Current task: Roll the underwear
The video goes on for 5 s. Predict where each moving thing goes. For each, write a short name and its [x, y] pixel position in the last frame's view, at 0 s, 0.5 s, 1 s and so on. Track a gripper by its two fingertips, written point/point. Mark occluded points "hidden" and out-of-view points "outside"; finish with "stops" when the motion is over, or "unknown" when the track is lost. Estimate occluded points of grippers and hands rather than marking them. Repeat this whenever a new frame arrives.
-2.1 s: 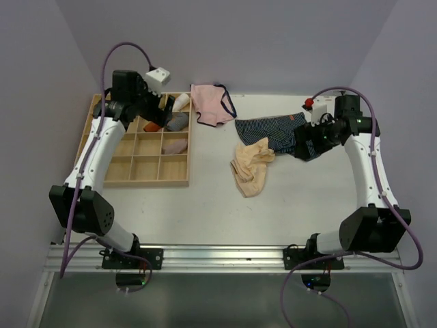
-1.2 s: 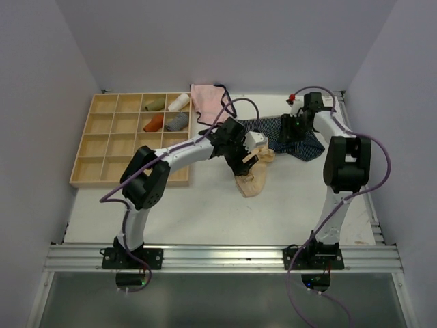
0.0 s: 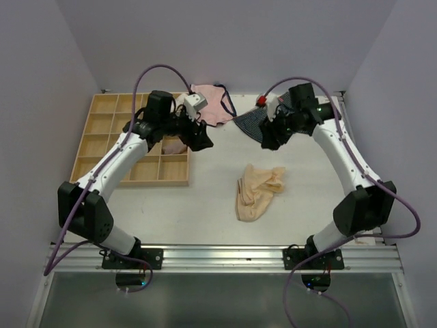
beige underwear: [258, 191] [258, 191] [258, 192] [252, 193] [246, 190] [252, 182] [256, 181] [259, 174] [254, 167] [251, 156] [245, 161]
robot's left gripper: [203, 132]/[213, 144] [185, 144]/[196, 152] [181, 149]/[193, 157] [180, 155]/[192, 162] [189, 160]/[200, 169] [207, 175]/[214, 187] [220, 186]/[225, 198] [229, 190]/[229, 191] [219, 123]/[219, 123] [215, 143]/[215, 143] [199, 141]/[199, 141]
robot's right gripper: [262, 147]/[268, 138] [249, 197]/[250, 189] [247, 205]/[245, 196] [244, 197]/[244, 196] [255, 152]/[255, 152] [262, 155]/[262, 155] [267, 151]/[267, 151] [281, 141]/[282, 141] [296, 127]/[296, 126] [287, 147]/[287, 147] [288, 150]/[289, 150]

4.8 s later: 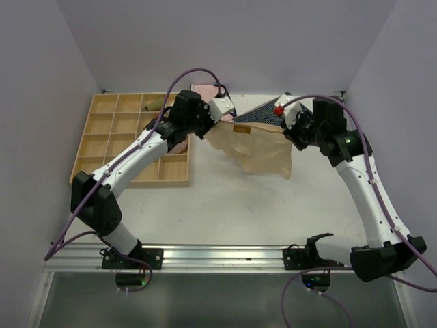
beige underwear: [253, 148] [236, 176] [244, 182] [252, 189] [254, 191] [254, 191] [254, 182] [249, 172] [248, 170] [245, 174] [240, 182]
robot's left gripper: [212, 124]/[212, 124] [193, 143]/[193, 143] [214, 147]/[217, 151] [212, 158]/[219, 168] [211, 164]/[216, 171] [223, 141]/[228, 149] [229, 161]/[234, 166] [227, 145]/[234, 157] [236, 187]/[237, 199] [227, 202]/[228, 210] [229, 188]/[228, 203]
robot's right gripper: [287, 135]/[287, 134] [283, 164]/[283, 163] [284, 189]/[284, 189] [294, 194]/[294, 194] [289, 194]/[294, 191] [288, 170]/[290, 169] [280, 175]/[281, 175] [273, 173]/[274, 172] [266, 184]/[267, 183] [270, 189]/[271, 188] [267, 189]/[270, 186]

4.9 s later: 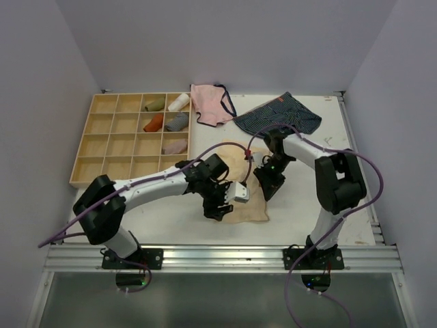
beige underwear: [240, 182] [239, 182] [239, 182] [239, 182] [238, 180] [236, 172] [238, 166] [241, 170] [242, 179] stops
robot's left gripper: [223, 206]/[222, 219] [211, 122]/[217, 133] [219, 126]/[226, 135] [222, 132]/[228, 139] [225, 138]/[228, 141] [227, 134]/[227, 134] [226, 123]/[226, 123] [219, 147]/[219, 147] [221, 187]/[221, 187] [220, 189]/[220, 190] [221, 183]/[222, 188]
robot's right gripper: [266, 199]/[268, 198] [268, 147]/[275, 144] [264, 149]/[271, 146] [266, 152]/[271, 150] [266, 153]/[269, 151] [268, 150]/[268, 150] [271, 127]/[271, 127] [269, 159]/[269, 159] [270, 180]/[270, 180] [268, 189]/[268, 188] [263, 173]/[264, 171]

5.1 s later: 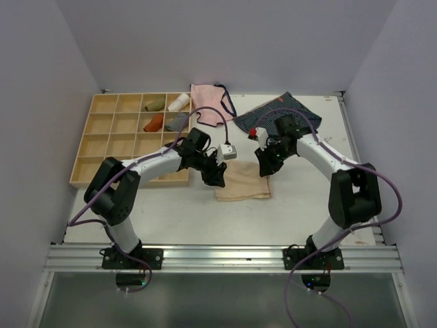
robot's left gripper: [224, 180]/[225, 185] [221, 185]/[223, 190] [222, 173]/[224, 181] [219, 167]/[224, 171] [223, 156]/[226, 160] [226, 151]/[230, 152] [219, 146]/[224, 149] [237, 157]/[241, 161] [227, 156]/[231, 160] [229, 158]/[230, 168] [220, 180]/[220, 190]
robot's right gripper: [260, 175]/[262, 174] [259, 194]/[260, 192] [256, 168]/[263, 166] [254, 177]/[258, 178] [258, 173]/[262, 173] [261, 177]/[264, 177] [262, 178]/[266, 178] [261, 177]/[266, 178] [260, 180]/[265, 181] [261, 181]/[263, 180] [263, 185]/[265, 185]

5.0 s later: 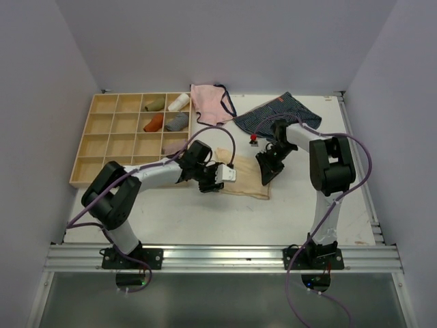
beige underwear: [242, 175] [242, 174] [242, 176] [242, 177] [242, 177] [242, 177] [243, 181] [242, 192] [242, 191] [241, 183] [236, 173]
robot's left gripper: [220, 180]/[219, 191] [223, 183]/[221, 193] [221, 189]/[220, 193] [221, 191]/[220, 197] [222, 191]/[220, 198] [221, 190]/[219, 198] [221, 194]/[221, 194] [218, 202]/[218, 202] [219, 185]/[219, 185] [223, 175]/[223, 175] [220, 165]/[220, 165]
robot's right gripper: [263, 184]/[265, 183] [266, 179]/[268, 178] [266, 187]/[269, 184] [274, 196]/[275, 182] [271, 205]/[268, 190] [266, 198]/[264, 193] [266, 200]/[266, 199] [266, 213]/[266, 211] [264, 208]/[264, 207] [263, 194]/[263, 194] [259, 182]/[259, 182]

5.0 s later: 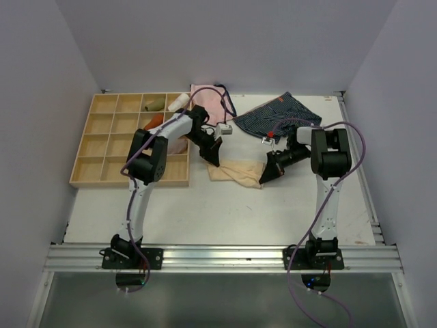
robot's left gripper: [220, 165]/[220, 165] [219, 142]/[223, 151] [205, 139]/[213, 149] [201, 143]/[212, 156] [211, 161]/[216, 169] [216, 158]/[220, 163] [220, 133]/[230, 144] [199, 100]/[212, 116] [206, 165]/[217, 176] [210, 174]/[222, 182] [219, 181]/[227, 185]
robot's right gripper: [260, 182]/[260, 182] [257, 183]/[257, 183] [255, 179]/[255, 180] [257, 174]/[262, 178] [257, 149]/[261, 147] [257, 169]/[259, 168] [252, 179]/[255, 178] [255, 161]/[269, 153] [240, 170]/[245, 172] [241, 181]/[244, 183] [241, 183]/[244, 185]

